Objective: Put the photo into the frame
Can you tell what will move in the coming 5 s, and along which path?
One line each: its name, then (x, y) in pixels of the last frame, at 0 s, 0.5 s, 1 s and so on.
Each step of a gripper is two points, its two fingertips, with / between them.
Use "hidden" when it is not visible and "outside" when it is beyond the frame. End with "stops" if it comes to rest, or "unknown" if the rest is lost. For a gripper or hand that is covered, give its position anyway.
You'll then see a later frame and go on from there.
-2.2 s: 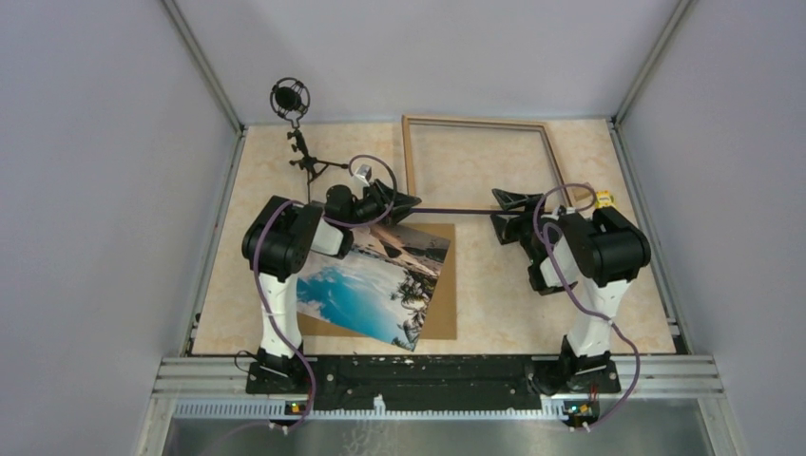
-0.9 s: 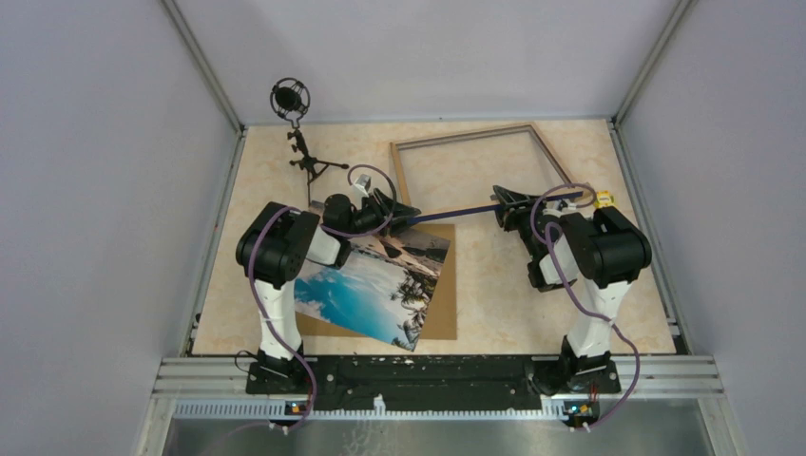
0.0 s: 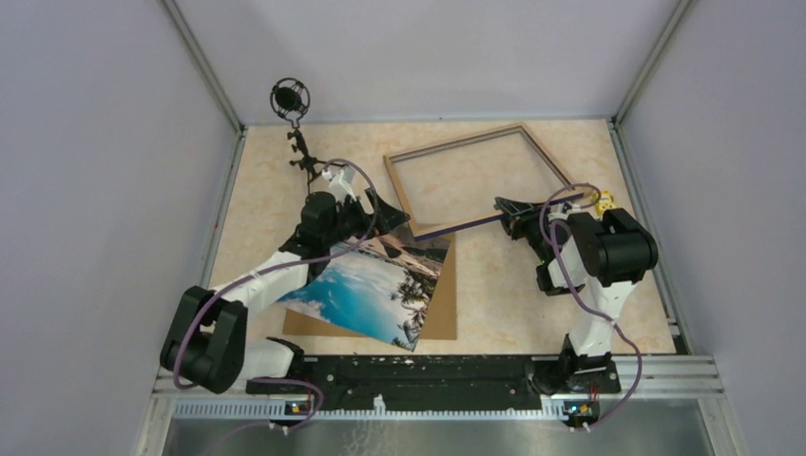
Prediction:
robot's left gripper: (388, 221)/(408, 215) (421, 147)/(448, 149) (412, 136)/(438, 137) (414, 137)/(439, 140) (412, 136)/(437, 138) (413, 137)/(438, 139) (416, 137)/(440, 139) (417, 120)/(441, 119) (414, 150)/(436, 147) (418, 158)/(439, 157) (424, 153)/(447, 156)
robot's right gripper: (498, 197)/(497, 202) (494, 209)/(493, 213) (501, 204)/(500, 212) (501, 202)/(501, 212) (511, 195)/(511, 208) (517, 180)/(516, 190) (520, 179)/(518, 187) (518, 177)/(516, 184) (516, 180)/(515, 187) stops

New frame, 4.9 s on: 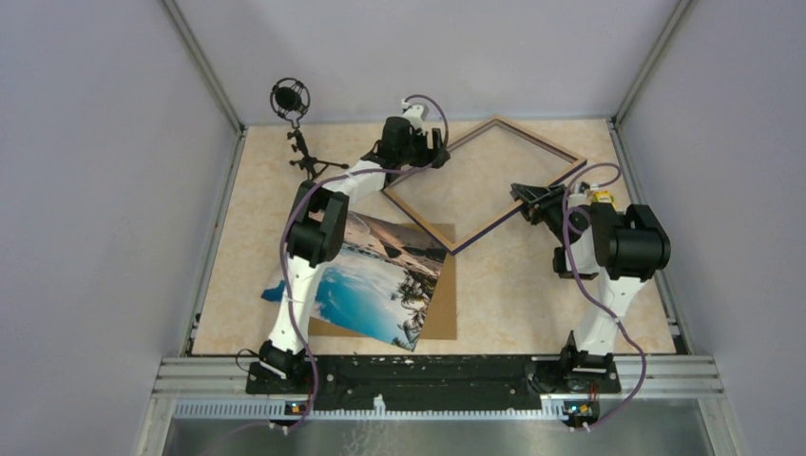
robot's left gripper: (425, 153)/(447, 155) (420, 154)/(445, 157) (419, 154)/(445, 156) (421, 156)/(443, 158) (419, 156)/(443, 158) (420, 157)/(442, 159) (420, 158)/(440, 158) (424, 162)/(444, 162) (424, 166)/(446, 166) (427, 143)/(453, 145) (403, 264)/(428, 254)
robot's right gripper: (514, 184)/(513, 189) (514, 184)/(513, 189) (514, 184)/(513, 189) (513, 184)/(512, 189) (513, 185)/(512, 190) (513, 185)/(512, 190) (513, 185)/(511, 190) (512, 184)/(510, 193) (514, 181)/(510, 199) (510, 195)/(510, 217) (507, 199)/(516, 221)

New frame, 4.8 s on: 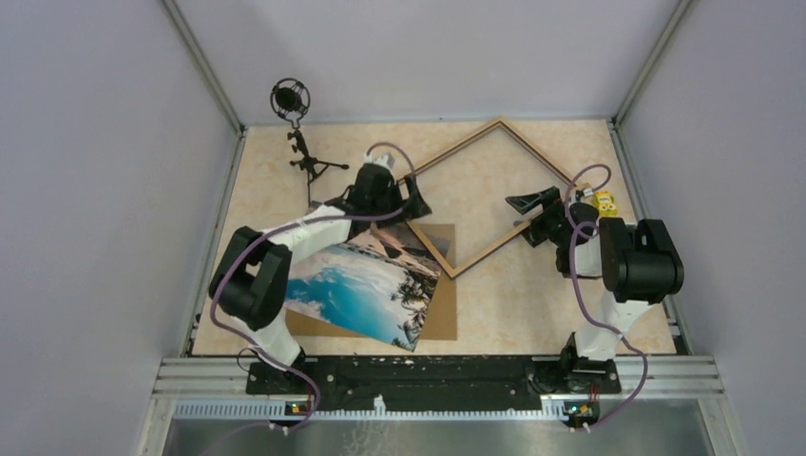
wooden picture frame: (480, 194) (480, 194) (480, 194) (473, 189) (462, 182) (461, 182) (465, 185) stops
robot's left gripper: (403, 218)/(430, 210) (415, 270)/(429, 260) (435, 260)/(443, 251) (438, 254)/(441, 250) (405, 235)/(409, 232) (393, 232)/(396, 230) (381, 239)/(391, 235) (392, 229)/(410, 224) (395, 226)/(412, 221) (404, 197)/(420, 193) (410, 190)/(431, 186)
robot's right gripper: (508, 198)/(515, 221) (507, 200)/(515, 222) (506, 200)/(513, 221) (506, 198)/(513, 220) (506, 209)/(518, 231) (536, 175)/(568, 188) (529, 174)/(557, 182) (536, 181)/(554, 185) (538, 184)/(546, 185) (544, 198)/(550, 201) (540, 201)/(543, 203)

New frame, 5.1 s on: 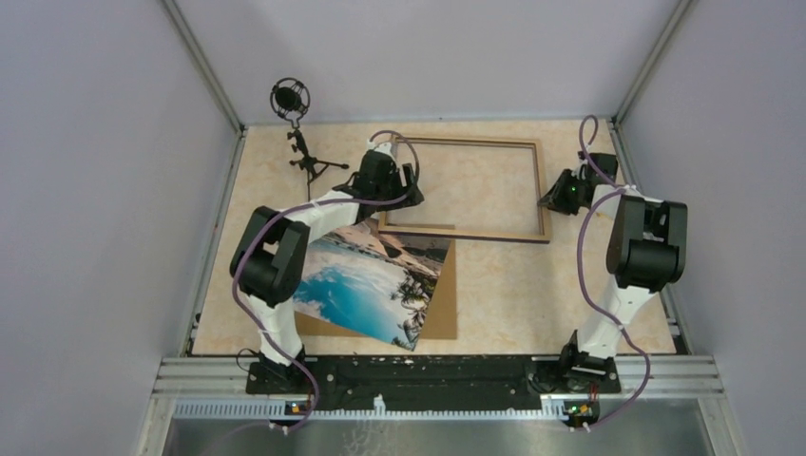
wooden picture frame: (466, 189) (482, 181) stops
robot's left gripper: (397, 201)/(421, 196) (383, 222)/(410, 211) (389, 229)/(414, 217) (363, 235)/(393, 227) (366, 288)/(391, 277) stops
robot's right gripper: (542, 204)/(545, 206) (555, 212)/(559, 215) (552, 208)/(560, 214) (539, 192)/(572, 204) (428, 282)/(451, 284) (422, 282)/(441, 291) (419, 274)/(435, 286) (415, 270)/(429, 283) (400, 315)/(420, 322) (383, 336)/(402, 346) (385, 334)/(403, 345)

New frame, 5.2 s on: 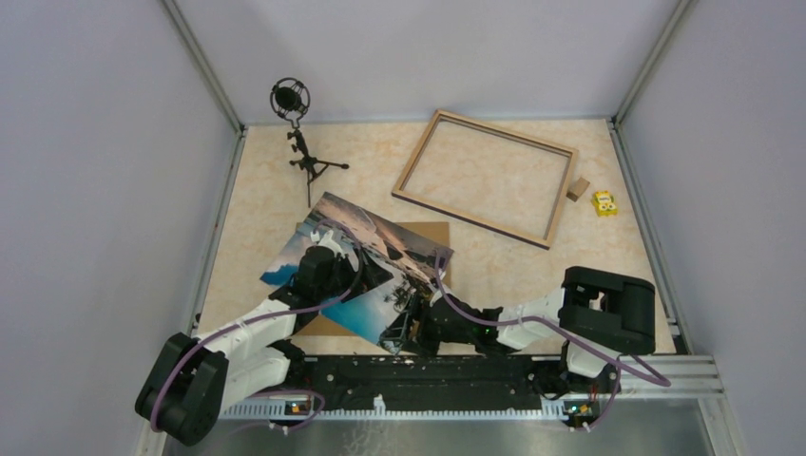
beach photo with white back: (359, 268) (359, 268) (360, 266) (360, 268) (360, 268) (361, 268) (364, 266) (370, 260) (384, 232) (440, 163) (470, 177)
robot's left gripper: (368, 286)/(391, 275) (368, 286)/(390, 275) (368, 286)/(390, 275) (368, 286)/(390, 275) (368, 286)/(390, 275) (368, 286)/(390, 275) (368, 286)/(390, 275) (361, 265)/(386, 255) (340, 203)/(366, 198) (347, 189)/(374, 183) (392, 163)/(422, 158)
robot's right gripper: (381, 334)/(400, 344) (380, 329)/(395, 339) (379, 317)/(395, 329) (402, 340)/(418, 311) (418, 351)/(413, 318) (404, 344)/(399, 330) (389, 339)/(387, 334) (388, 325)/(388, 325) (432, 255)/(432, 255) (522, 145)/(522, 145) (541, 158)/(541, 158)

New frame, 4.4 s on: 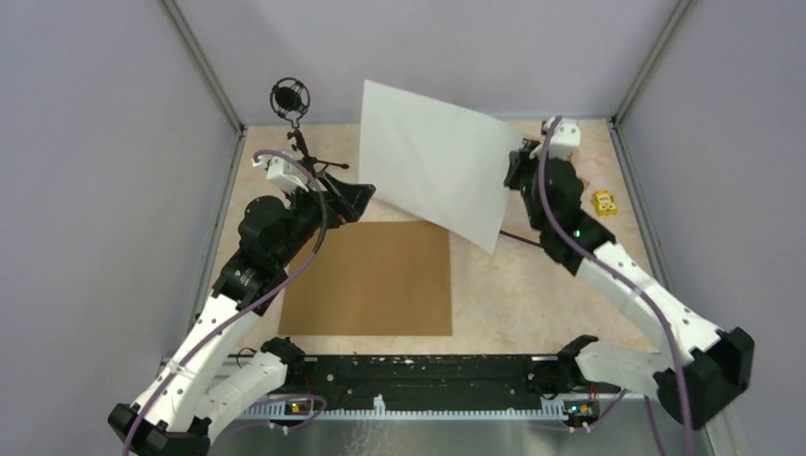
beach photo with white back: (436, 161) (468, 176) (481, 179) (484, 183) (488, 174) stops
robot's left gripper: (344, 192)/(371, 186) (382, 170)/(411, 164) (410, 148)/(441, 145) (388, 160)/(419, 157) (388, 160)/(419, 156) (390, 162)/(420, 158) (391, 166)/(421, 163) (393, 165)/(423, 162) (391, 169)/(421, 167) (381, 171)/(411, 167) (377, 172)/(407, 167)
robot's right gripper: (514, 153)/(514, 153) (537, 157)/(537, 157) (551, 156)/(551, 156) (555, 157)/(555, 157) (559, 143)/(559, 143) (547, 152)/(547, 152) (541, 148)/(541, 148) (544, 156)/(573, 164) (507, 136)/(534, 142) (425, 168)/(442, 172) (411, 181)/(427, 184)

